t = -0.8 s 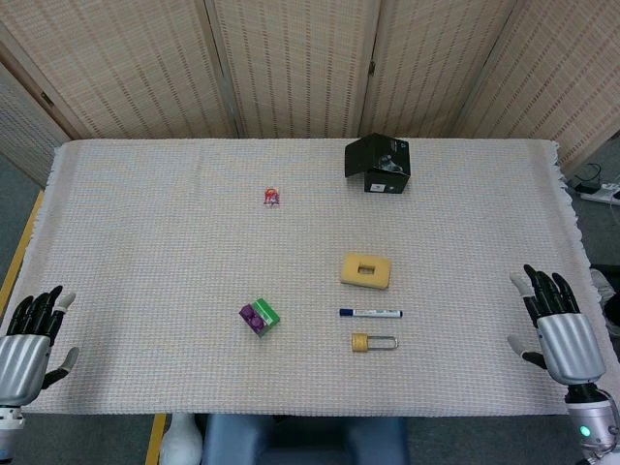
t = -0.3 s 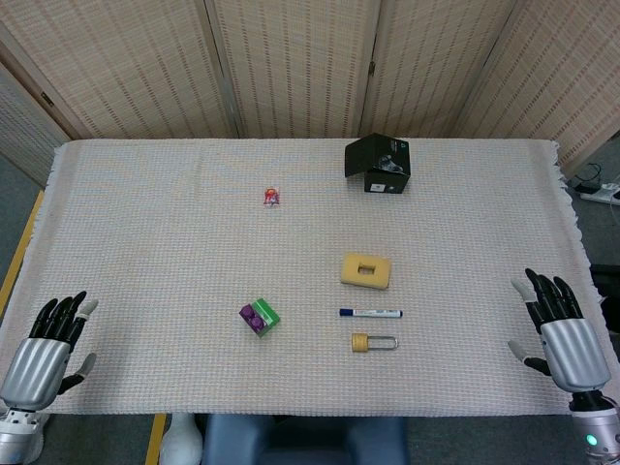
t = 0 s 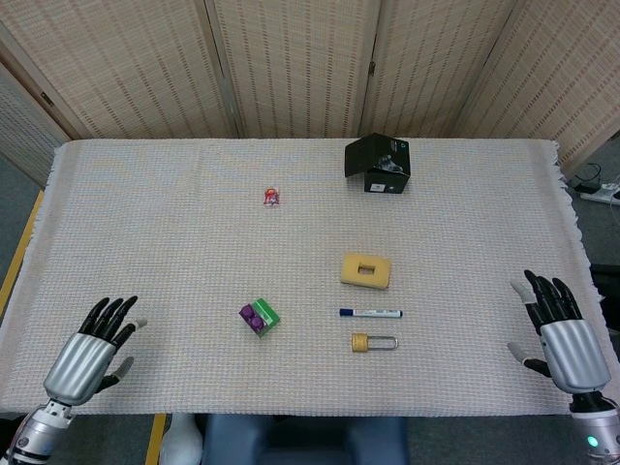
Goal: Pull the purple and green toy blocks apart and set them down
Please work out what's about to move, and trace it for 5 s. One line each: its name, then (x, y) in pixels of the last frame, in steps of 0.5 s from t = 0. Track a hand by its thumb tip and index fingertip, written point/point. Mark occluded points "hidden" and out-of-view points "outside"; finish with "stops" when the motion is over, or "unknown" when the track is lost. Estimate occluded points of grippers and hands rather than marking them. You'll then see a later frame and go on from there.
purple toy block: (253, 319) (253, 319) (253, 319) (253, 319) (252, 319) (249, 322) (252, 330) (260, 331) (267, 326) (275, 325) (283, 323)
green toy block: (263, 317) (263, 317) (263, 317) (263, 317) (263, 317) (261, 316) (268, 322) (277, 324) (284, 319) (292, 318) (299, 316)
left robot hand: (132, 357)/(146, 321) (199, 350)/(219, 318) (233, 348)/(254, 311) (245, 334)/(261, 306) (244, 333)/(259, 307) (242, 332)/(257, 305) (247, 341)/(260, 313) (257, 343)/(265, 315) (267, 338)/(271, 310) (277, 337)/(277, 310) (285, 335)/(285, 308)
right robot hand: (509, 344)/(511, 282) (515, 335)/(521, 272) (516, 333)/(524, 270) (518, 331)/(525, 267) (520, 331)/(528, 267) (518, 330)/(526, 266) (496, 331)/(500, 267) (431, 341)/(429, 277) (366, 351)/(361, 285) (341, 351)/(338, 284) (324, 351)/(321, 285)

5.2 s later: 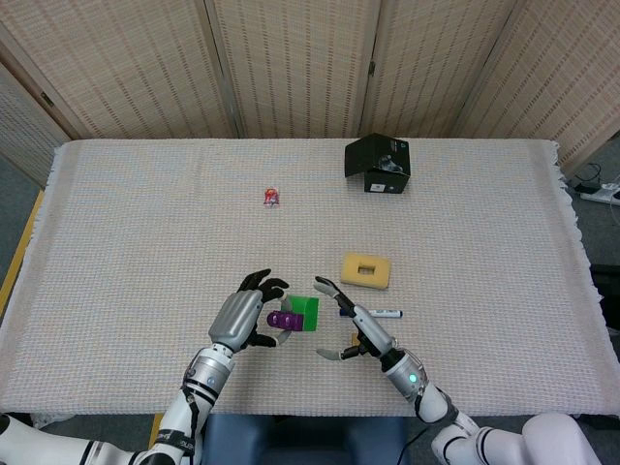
purple toy block: (286, 321) (290, 325) (290, 331) (292, 329) (287, 324) (265, 312) (239, 310) (221, 309) (228, 312) (234, 314) (243, 317)
green toy block: (302, 314) (306, 317) (307, 323) (309, 321) (317, 317) (333, 310) (372, 306) (424, 314) (437, 322) (441, 314) (445, 309)
left robot hand: (289, 332)/(288, 306) (293, 336)/(291, 310) (294, 343)/(293, 316) (295, 340)/(294, 314) (291, 335)/(292, 311) (268, 323)/(268, 300) (241, 320)/(242, 299) (222, 319)/(225, 298) (224, 322)/(230, 301) (223, 329)/(231, 287) (175, 333)/(182, 273)
right robot hand: (317, 351)/(314, 285) (307, 350)/(306, 282) (308, 344)/(303, 288) (309, 341)/(306, 301) (318, 336)/(315, 297) (337, 330)/(333, 290) (377, 325)/(365, 286) (427, 329)/(418, 294) (440, 339)/(431, 303) (451, 339)/(436, 282) (483, 337)/(478, 277)

